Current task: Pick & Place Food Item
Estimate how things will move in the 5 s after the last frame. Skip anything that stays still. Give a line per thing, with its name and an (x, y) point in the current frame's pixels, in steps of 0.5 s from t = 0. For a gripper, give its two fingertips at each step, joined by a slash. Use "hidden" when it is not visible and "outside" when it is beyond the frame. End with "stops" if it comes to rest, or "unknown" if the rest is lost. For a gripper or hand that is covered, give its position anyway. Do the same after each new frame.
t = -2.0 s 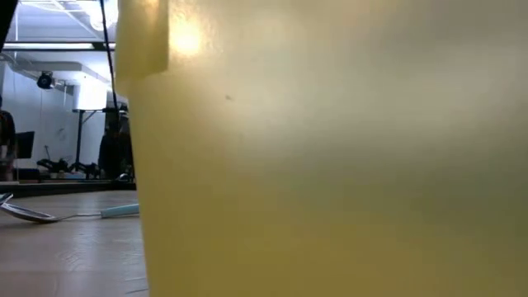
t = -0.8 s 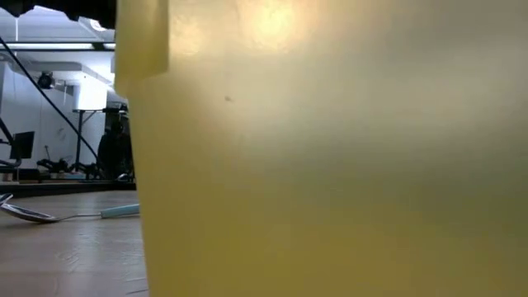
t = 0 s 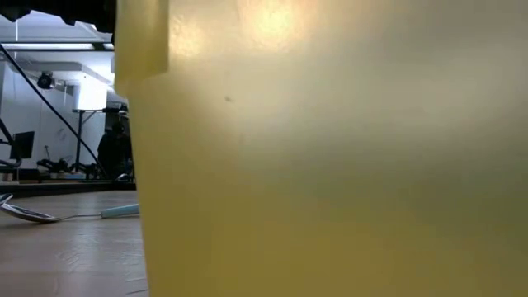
robot's left gripper: (176, 35)/(170, 8) (174, 41)/(169, 16) (167, 64)/(160, 46) (162, 76)/(153, 63) (161, 78)/(152, 65) stops
robot's right gripper: (350, 46)/(347, 58) (350, 46)/(347, 58) (350, 46)/(347, 58) (346, 42)/(344, 56) (327, 76)/(319, 91) (316, 115)/(303, 122) (310, 141)/(301, 146) (313, 147)/(303, 151) (303, 112)/(316, 127) (309, 135)/(340, 146) (309, 175)/(345, 179)

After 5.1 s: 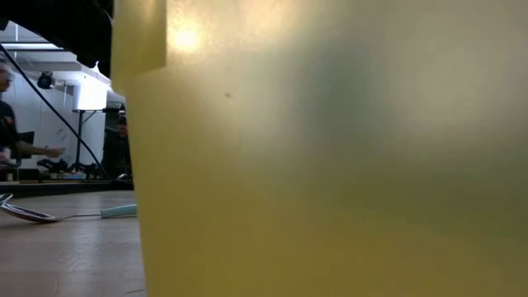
robot's left gripper: (160, 80)/(150, 69) (159, 82)/(149, 71) (158, 84)/(148, 74) (158, 84)/(148, 74) (158, 84)/(148, 74) (158, 84)/(148, 74) (157, 85)/(147, 75) stops
robot's right gripper: (310, 181)/(347, 183) (308, 192)/(344, 192) (314, 203)/(344, 201) (330, 202)/(338, 201) (333, 200)/(335, 200) (320, 173)/(321, 172) (327, 160)/(327, 160) (312, 136)/(320, 137) (318, 141)/(349, 144) (334, 159)/(382, 162) (317, 162)/(364, 171)

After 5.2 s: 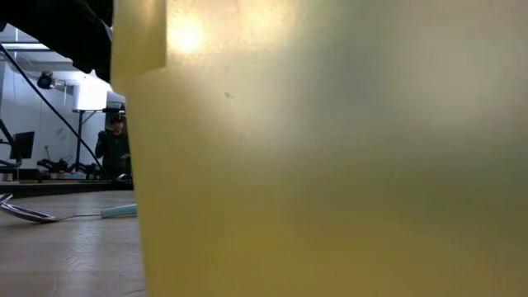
robot's right gripper: (312, 172)/(360, 182) (316, 182)/(365, 191) (311, 189)/(356, 197) (319, 186)/(367, 194) (321, 190)/(368, 201) (312, 188)/(356, 200) (315, 192)/(361, 202) (325, 194)/(373, 203) (315, 193)/(362, 204) (319, 198)/(366, 210) (320, 199)/(367, 212)

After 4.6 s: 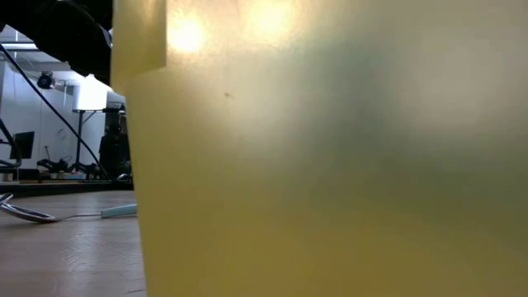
robot's right gripper: (318, 197)/(364, 210) (320, 199)/(366, 212) (328, 203)/(355, 210) (325, 202)/(354, 210) (308, 188)/(335, 198) (266, 129)/(285, 132) (270, 118)/(285, 119) (270, 118)/(285, 119) (272, 121)/(288, 122) (287, 142)/(304, 143) (293, 153)/(310, 154)

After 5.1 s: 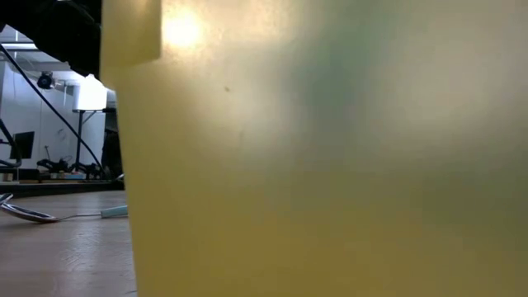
robot's right gripper: (294, 153)/(311, 154) (294, 154)/(311, 155) (289, 154)/(316, 155) (273, 148)/(311, 153) (275, 150)/(312, 155) (278, 157)/(315, 161) (288, 161)/(310, 162) (289, 162)/(309, 164) (290, 162)/(309, 164) (281, 130)/(298, 133) (319, 49)/(329, 61)

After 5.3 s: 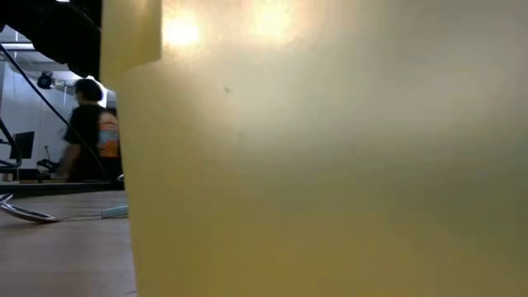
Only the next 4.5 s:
robot's right gripper: (380, 15)/(388, 35) outside outside outside outside outside outside outside outside outside

